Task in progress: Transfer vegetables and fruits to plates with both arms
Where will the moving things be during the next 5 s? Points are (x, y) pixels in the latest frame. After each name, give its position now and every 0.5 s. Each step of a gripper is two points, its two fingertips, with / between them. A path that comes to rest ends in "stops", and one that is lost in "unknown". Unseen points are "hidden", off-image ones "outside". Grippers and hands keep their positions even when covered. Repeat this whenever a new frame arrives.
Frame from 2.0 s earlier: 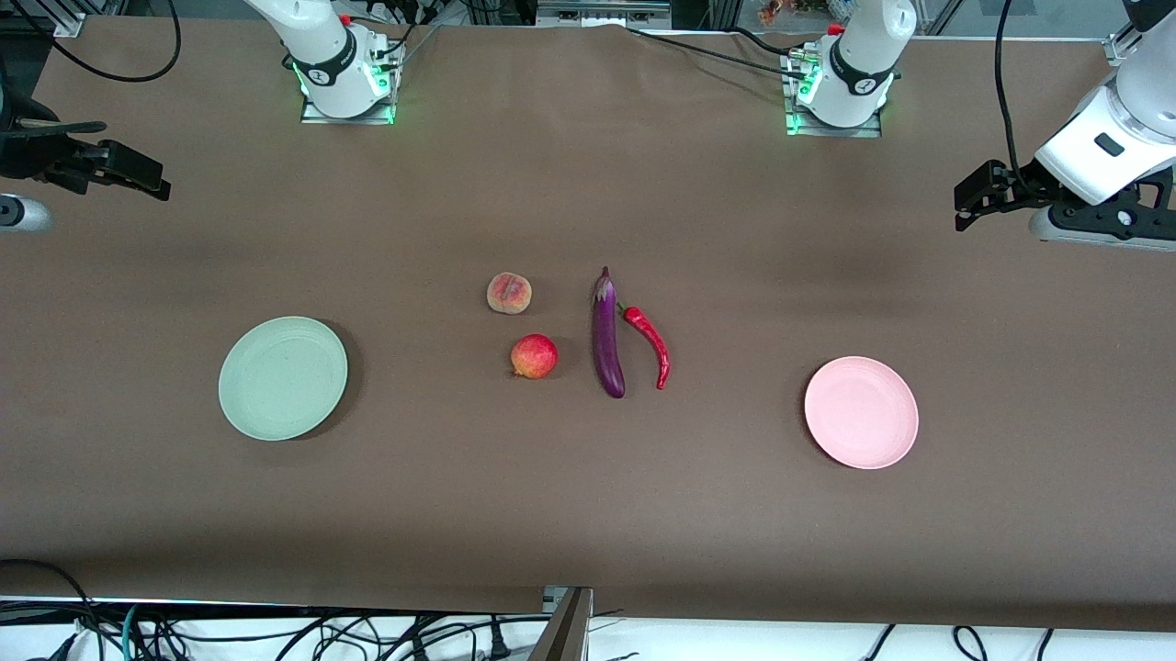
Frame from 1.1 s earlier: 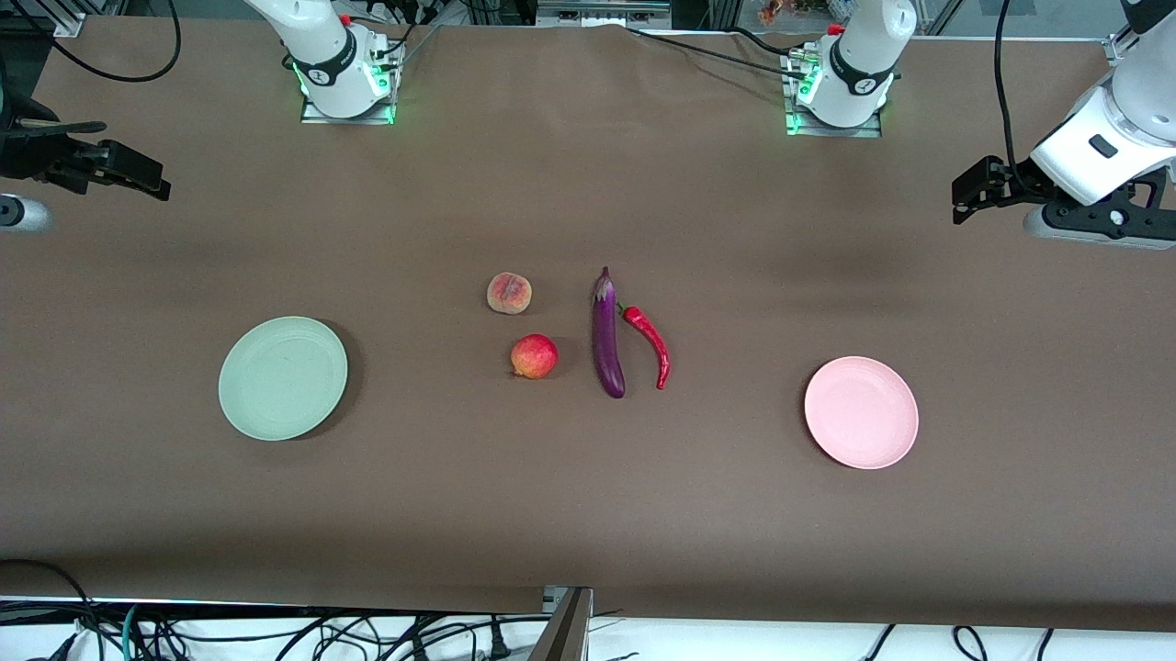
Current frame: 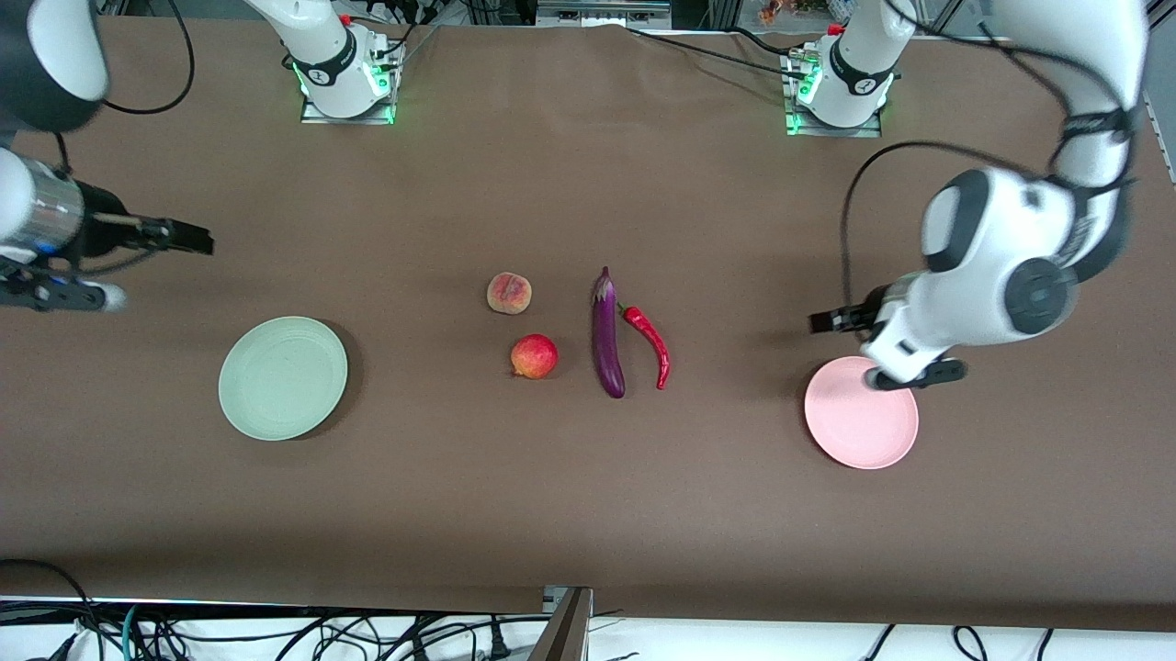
peach: (509, 292) (509, 292) (509, 292) (509, 292) (509, 292) hidden (504, 293) (416, 315) (329, 337) (276, 353) (269, 362)
red chili pepper: (650, 343) (650, 343) (650, 343) (650, 343) (723, 359) (837, 386) (856, 398) hidden hidden hidden (860, 402)
robot's left gripper: (816, 322)/(869, 315) (669, 348)/(712, 327) (646, 356)/(679, 336) (653, 345)/(659, 341) (727, 361)/(735, 357) (842, 393)/(851, 392) (852, 407)/(861, 409) (867, 410)/(876, 412) (844, 408)/(885, 419) (745, 376)/(795, 385) (609, 309)/(657, 316)
robot's right gripper: (141, 242)/(208, 247) (285, 302)/(343, 307) (412, 311)/(465, 319) (472, 299)/(521, 311) (484, 295)/(530, 306) (490, 288)/(536, 298) (492, 286)/(535, 295) (480, 290)/(520, 298) (322, 331)/(368, 333) (246, 350)/(290, 352) (245, 357)/(288, 359)

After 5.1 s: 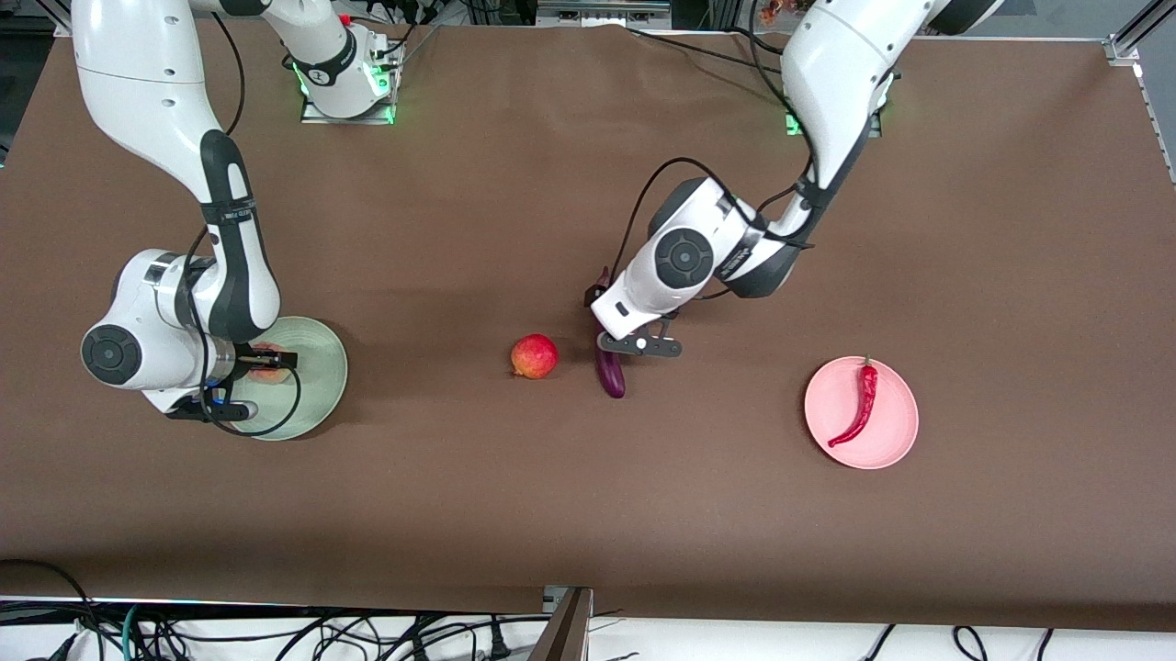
red pomegranate: (533, 356) (533, 356) (533, 356) (533, 356) (533, 356) (532, 356) (526, 356) (520, 356) (437, 354) (336, 354) (310, 356)
purple eggplant: (608, 336) (634, 348) (660, 360) (712, 371) (787, 383) (856, 393) stops
robot's left gripper: (599, 308)/(647, 314) (585, 325)/(625, 330) (613, 347)/(631, 349) (740, 360)/(761, 360) (855, 382)/(876, 382) (841, 387)/(861, 388) (831, 387)/(875, 388) (831, 387)/(887, 390) (885, 345)/(953, 352) (949, 260)/(1025, 267) (990, 260)/(1063, 262)
robot's right gripper: (246, 359)/(290, 361) (264, 362)/(315, 361) (359, 348)/(408, 357) (451, 343)/(497, 363) (499, 349)/(537, 376) (507, 350)/(544, 378) (515, 346)/(551, 372) (513, 350)/(545, 371) (375, 349)/(419, 360) (284, 353)/(327, 356) (286, 358)/(328, 361)

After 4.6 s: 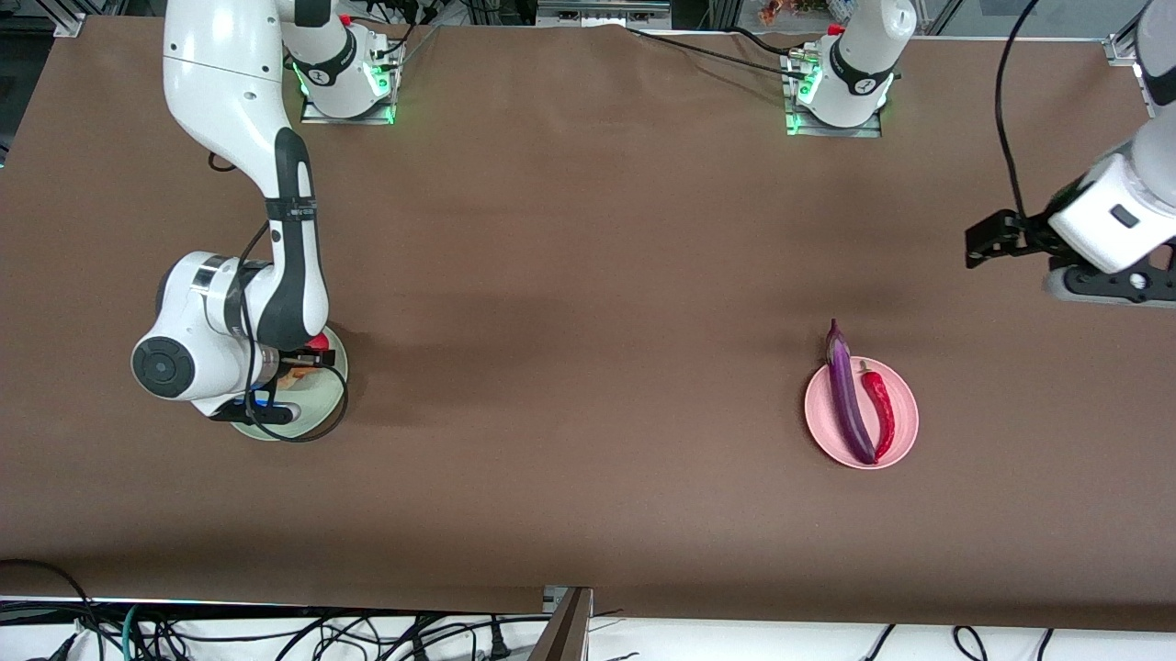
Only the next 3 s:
robot's left gripper: (969, 262)/(1046, 267) (985, 256)/(1057, 259) (983, 214)/(1057, 217) stops
robot's right gripper: (283, 353)/(326, 356) (281, 363)/(324, 365) (257, 361)/(310, 360) (201, 331)/(262, 329) (128, 270)/(199, 267) (122, 194)/(195, 192) (111, 176)/(187, 175)

